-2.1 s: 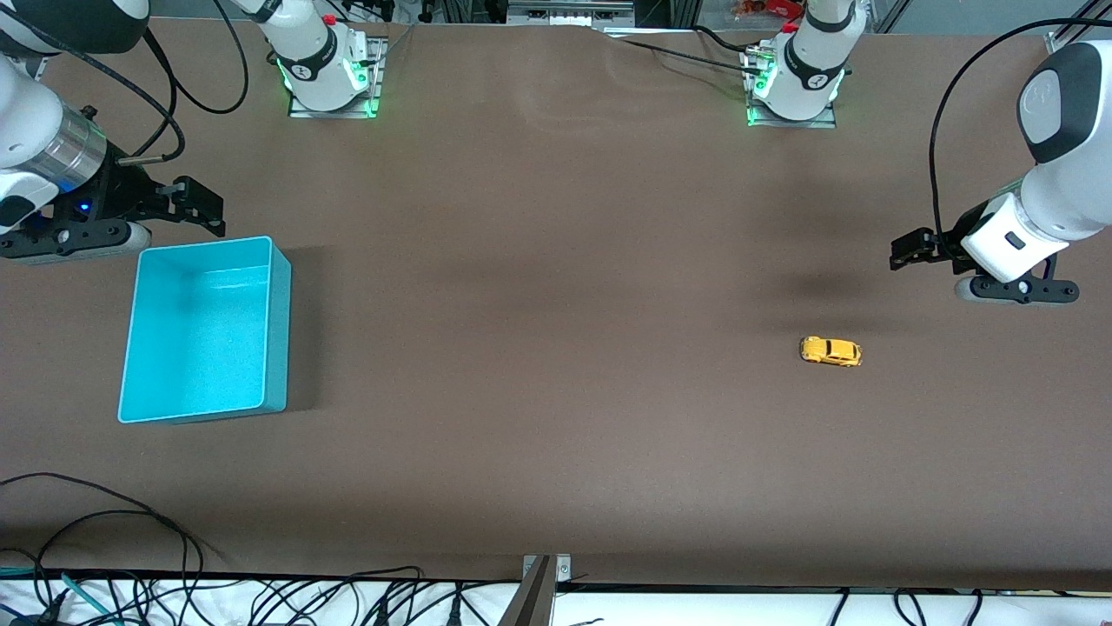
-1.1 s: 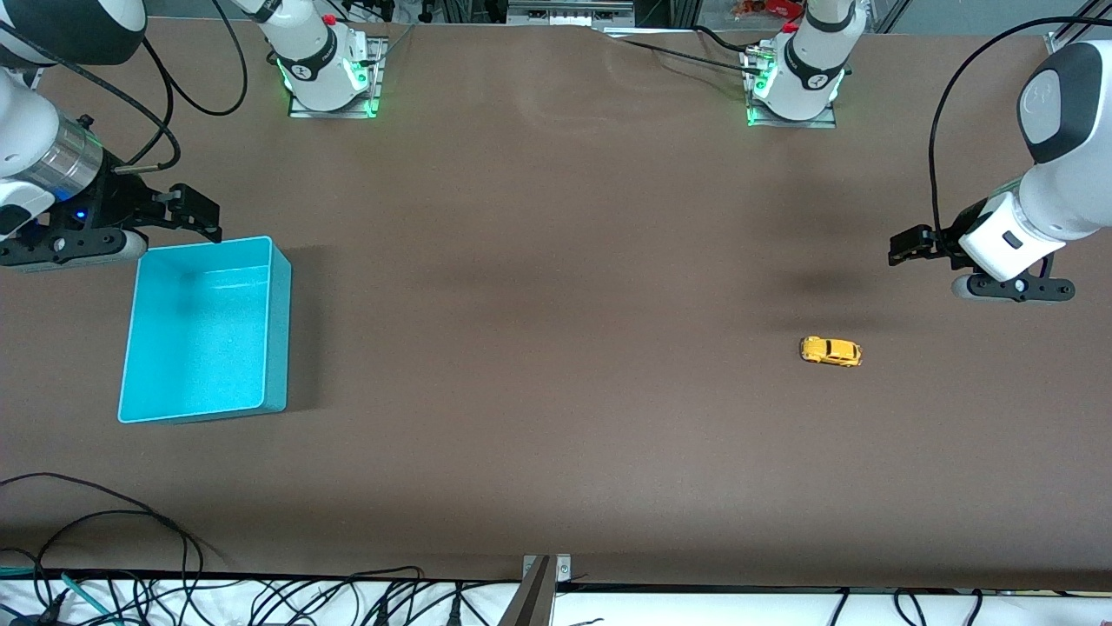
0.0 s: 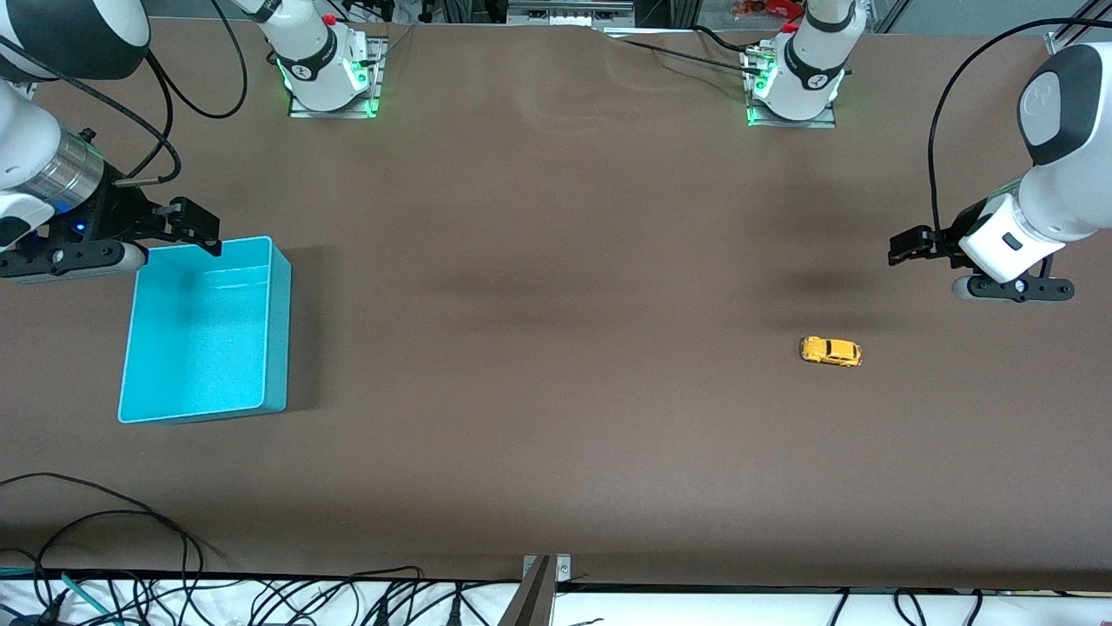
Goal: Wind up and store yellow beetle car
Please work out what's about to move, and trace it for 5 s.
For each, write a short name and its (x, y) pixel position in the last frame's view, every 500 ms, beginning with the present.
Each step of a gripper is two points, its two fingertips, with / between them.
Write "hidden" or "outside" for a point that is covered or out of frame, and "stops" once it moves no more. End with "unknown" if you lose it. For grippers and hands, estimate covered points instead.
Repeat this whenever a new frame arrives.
robot's left gripper: (893, 259)/(950, 262) (893, 259)/(950, 262) (894, 259)/(951, 261) (896, 257)/(952, 259) (897, 259)/(954, 257) (898, 259)/(954, 257) (898, 259)/(954, 256) (898, 259)/(954, 256) (896, 261)/(951, 256) (901, 287)/(946, 260) (903, 332)/(921, 287)

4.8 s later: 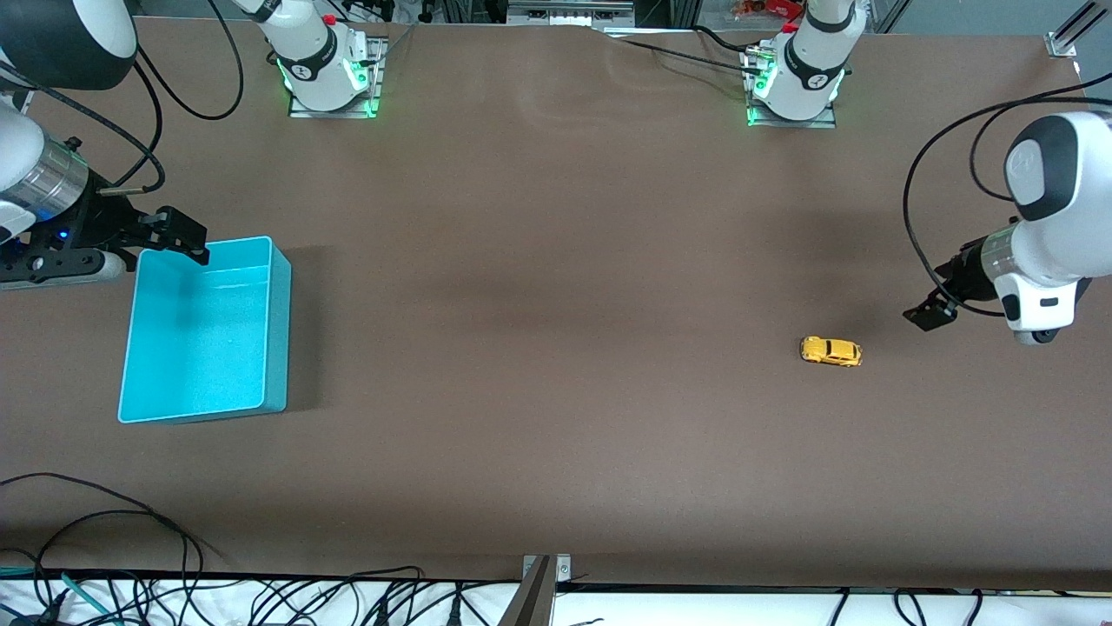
yellow beetle toy car: (831, 351) (831, 351) (831, 351) (831, 351) (829, 353) (827, 356) (824, 359) (783, 366) (782, 370) (796, 371) (814, 373)
robot's left gripper: (907, 316)/(936, 275) (885, 354)/(893, 307) (858, 367)/(862, 322) (841, 373)/(843, 329) (836, 372)/(838, 330) (831, 365)/(833, 336) (827, 370)/(827, 349) (783, 376)/(782, 355) (781, 381)/(780, 359) (790, 382)/(789, 360) (818, 384)/(817, 363)

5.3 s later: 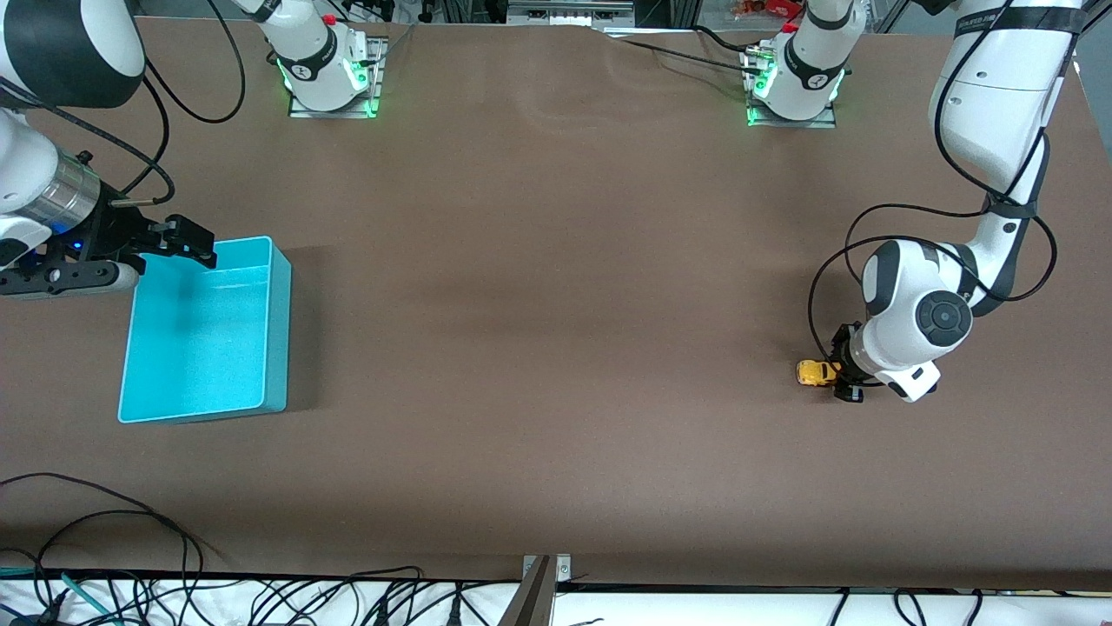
yellow beetle toy car: (827, 374) (837, 374) (847, 375) (858, 376) (858, 376) (830, 373) (721, 366) (532, 355) (359, 345) (324, 343) (325, 343)
robot's left gripper: (827, 385)/(827, 364) (840, 386)/(839, 364) (854, 387)/(854, 366) (860, 387)/(859, 366) (861, 388)/(860, 366) (859, 399)/(857, 359) (860, 401)/(858, 357) (867, 394)/(871, 348) (891, 377)/(907, 330) (896, 354)/(932, 316) (908, 312)/(962, 289)

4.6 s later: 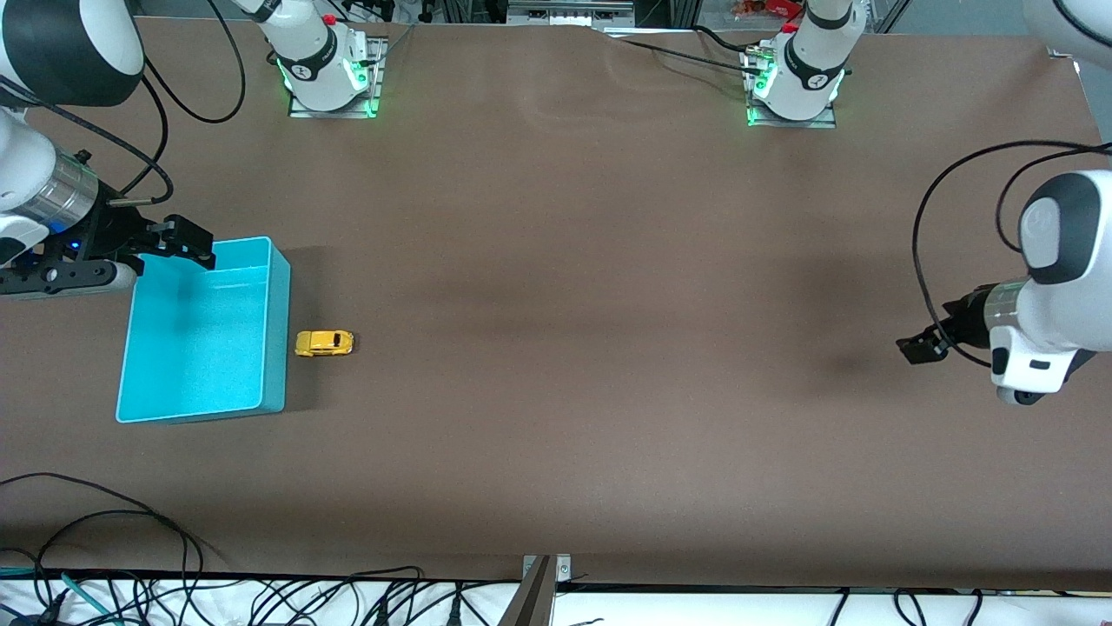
robot's left gripper: (901, 344)/(943, 310) (900, 301)/(956, 282) (902, 274)/(963, 264) (902, 273)/(962, 266) (903, 270)/(965, 271) (905, 271)/(967, 272) (909, 277)/(972, 278) (915, 279)/(979, 280) stops
robot's right gripper: (146, 269)/(210, 262) (147, 268)/(212, 262) (148, 271)/(211, 265) (162, 265)/(224, 257) (211, 279)/(270, 263) (251, 316)/(297, 282) (286, 335)/(313, 291) (314, 350)/(323, 303) (325, 356)/(328, 311) (329, 366)/(328, 323) (326, 363)/(324, 340)

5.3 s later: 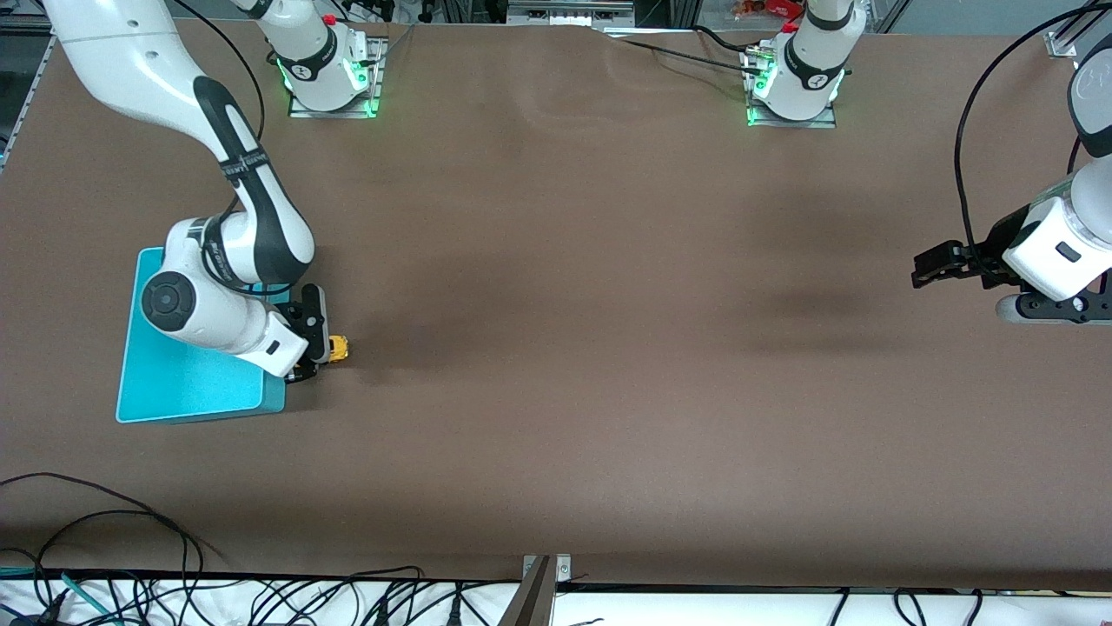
yellow beetle toy car: (320, 349) (296, 319) (250, 298) (202, 277) (199, 280) (213, 293) stops
robot's right gripper: (320, 360)/(318, 338) (293, 330)/(291, 306) (229, 315)/(225, 290) (188, 285)/(181, 262) (219, 297)/(211, 277) (219, 303)/(210, 282) (208, 321)/(196, 279) (187, 317)/(187, 268) (203, 308)/(229, 261) (179, 285)/(231, 258) (173, 267)/(232, 254)

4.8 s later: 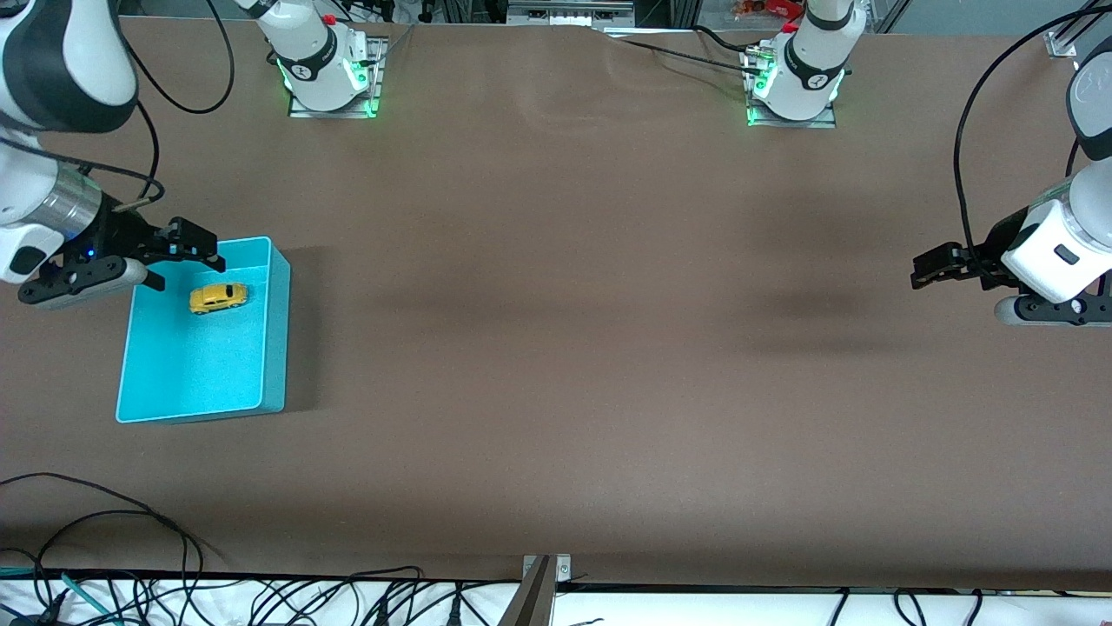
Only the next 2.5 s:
robot's right gripper: (167, 285)/(221, 266) (172, 243)/(236, 235) (163, 225)/(228, 217) (150, 267)/(215, 259) (142, 266)/(209, 258) (117, 257)/(186, 249)

